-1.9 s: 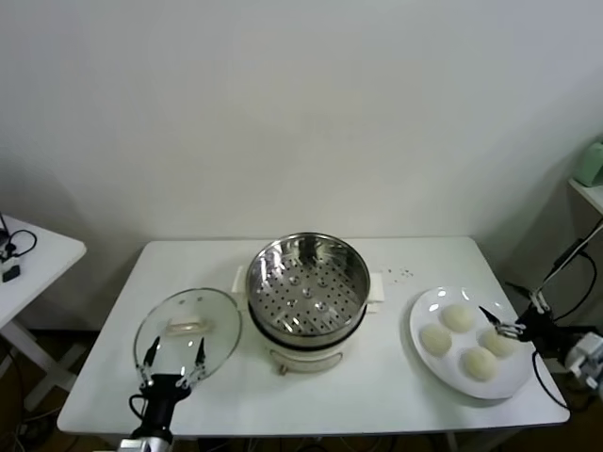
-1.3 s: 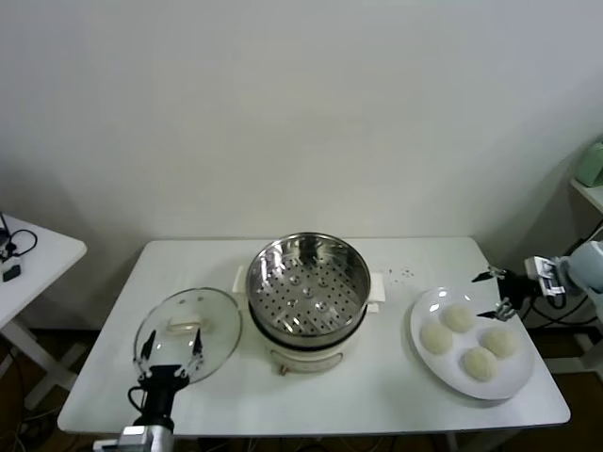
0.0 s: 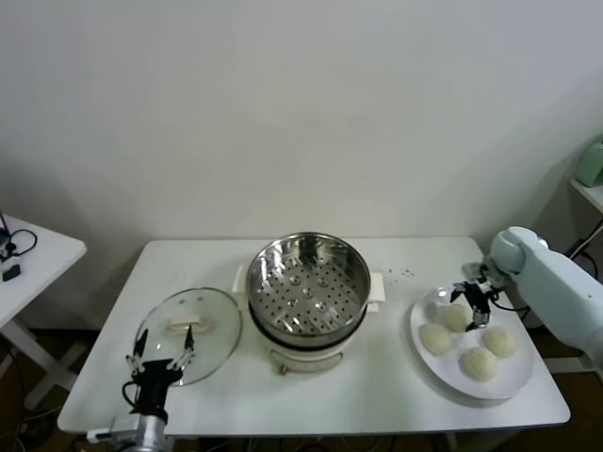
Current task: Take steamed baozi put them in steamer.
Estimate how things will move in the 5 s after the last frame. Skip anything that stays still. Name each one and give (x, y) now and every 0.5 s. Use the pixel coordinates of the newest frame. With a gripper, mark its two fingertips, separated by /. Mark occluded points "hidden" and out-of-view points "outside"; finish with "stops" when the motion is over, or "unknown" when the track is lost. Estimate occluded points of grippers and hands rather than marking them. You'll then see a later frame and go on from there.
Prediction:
white baozi: (457, 318) (456, 318) (457, 305) (431, 246) (367, 224) (348, 238) (329, 252) (309, 266) stops
robot's right gripper: (450, 304)/(464, 333) (450, 308)/(463, 334) (450, 292)/(461, 318) (413, 233)/(430, 258) (345, 223)/(373, 239) (300, 249)/(329, 254) (293, 268)/(322, 270) (290, 270)/(324, 272) (308, 250)/(343, 254) (380, 234)/(406, 262) (437, 288)/(453, 323)

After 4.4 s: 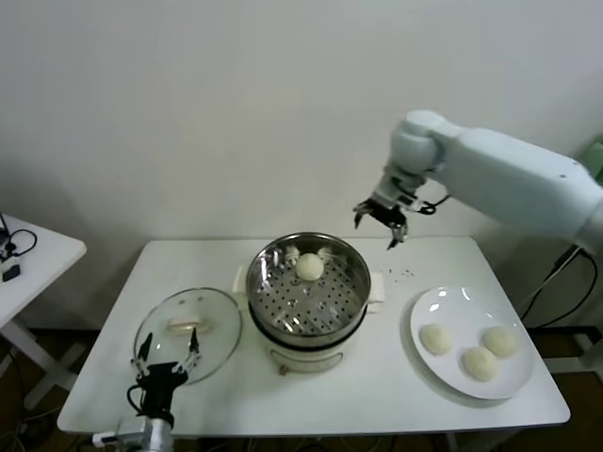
white baozi: (435, 339) (435, 339) (435, 339) (435, 339) (435, 339) (435, 336) (428, 304) (387, 247) (327, 243) (301, 263) (290, 281)
robot's left gripper: (150, 337)/(192, 332) (151, 335)/(193, 330) (150, 338)/(193, 333) (146, 346)/(188, 340) (147, 346)/(189, 340) (146, 347)/(188, 340) (146, 348)/(188, 340) (158, 343)/(199, 337) (159, 338)/(201, 333) (162, 338)/(203, 335) (162, 341)/(204, 338)
robot's right gripper: (363, 231)/(392, 256) (431, 276)/(448, 310) (446, 317)/(459, 351) (433, 320)/(444, 353) (427, 325)/(439, 357) (429, 326)/(439, 354) (423, 296)/(432, 324) (383, 232)/(389, 259) (320, 232)/(325, 258) (284, 267)/(290, 293) (277, 283)/(284, 308)

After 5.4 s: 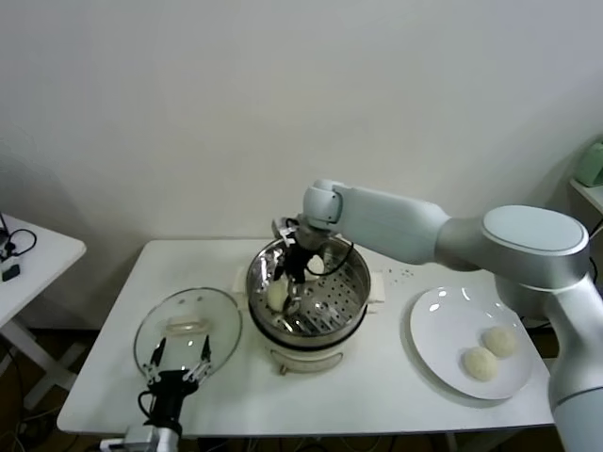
white baozi: (480, 363) (480, 363) (480, 363) (480, 363) (479, 363) (479, 363) (479, 363) (467, 340) (447, 302) (407, 290) (355, 296)
robot's left gripper: (163, 341)/(204, 338) (163, 343)/(204, 339) (160, 340)/(202, 336) (159, 344)/(201, 340) (155, 348)/(197, 344) (156, 349)/(198, 345) (157, 350)/(198, 346) (158, 348)/(199, 344) (158, 348)/(199, 344) (164, 350)/(204, 347) (165, 353)/(206, 351)
robot's right gripper: (274, 283)/(283, 313) (291, 266)/(303, 296) (373, 263)/(391, 296) (440, 309)/(463, 344) (466, 340)/(490, 376) (469, 347)/(493, 382) (466, 352)/(490, 384) (467, 350)/(488, 380) (444, 317)/(469, 343) (378, 255)/(409, 268) (312, 276)/(346, 280)

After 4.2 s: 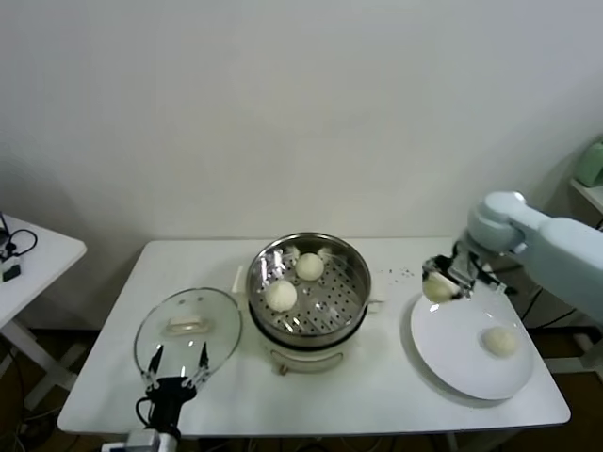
white baozi: (439, 286) (386, 293) (334, 299) (311, 308) (314, 315) (316, 320) stops
robot's left gripper: (160, 349)/(202, 345) (166, 351)/(207, 348) (166, 356)/(206, 354) (167, 357)/(207, 356) (167, 356)/(207, 355) (167, 354)/(208, 353) (167, 352)/(207, 351) (166, 352)/(207, 351) (166, 345)/(206, 344) (173, 339)/(213, 339) (172, 340)/(213, 340)
robot's right gripper: (421, 282)/(449, 303) (348, 258)/(381, 267) (300, 291)/(334, 292) (294, 317)/(328, 316) (295, 325)/(328, 323) (301, 329)/(334, 326) (300, 329)/(338, 325) (304, 310)/(343, 308) (348, 252)/(384, 273) (458, 266)/(480, 300) (503, 312)/(521, 347)

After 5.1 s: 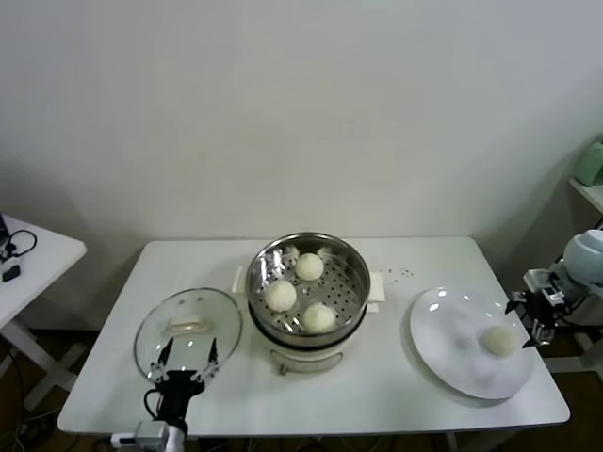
white baozi: (500, 341) (500, 341) (500, 341) (488, 322) (458, 289) (390, 244) (368, 248) (357, 263) (346, 278) (345, 284) (344, 285)
robot's left gripper: (171, 341)/(212, 340) (168, 343)/(209, 341) (168, 342)/(209, 341) (169, 341)/(209, 340) (177, 337)/(217, 338) (189, 334)/(230, 337) stops
robot's right gripper: (505, 314)/(521, 350) (499, 324)/(513, 358) (492, 327)/(505, 359) (493, 327)/(503, 355) (457, 275)/(463, 301) (391, 229)/(397, 254) (335, 243)/(342, 268) (336, 267)/(344, 291) (340, 274)/(348, 297) (341, 277)/(350, 301) (337, 270)/(347, 298)

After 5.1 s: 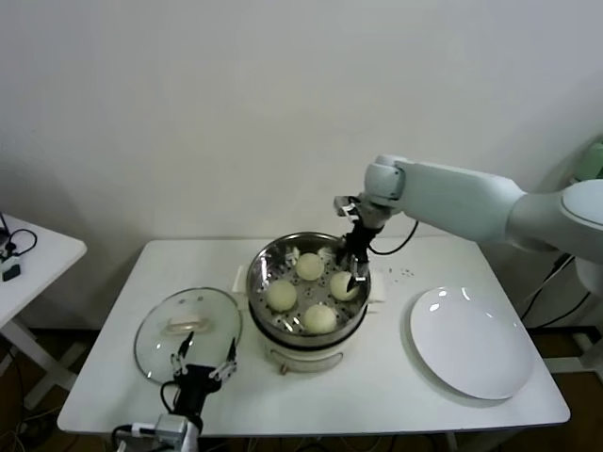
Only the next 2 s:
robot's left gripper: (191, 335)/(231, 340) (184, 332)/(224, 335) (185, 325)/(225, 327) (183, 322)/(224, 323) (178, 317)/(220, 318)
robot's right gripper: (336, 266)/(346, 295) (339, 247)/(346, 277) (364, 233)/(363, 266) (380, 222)/(363, 255) (444, 265)/(412, 283)

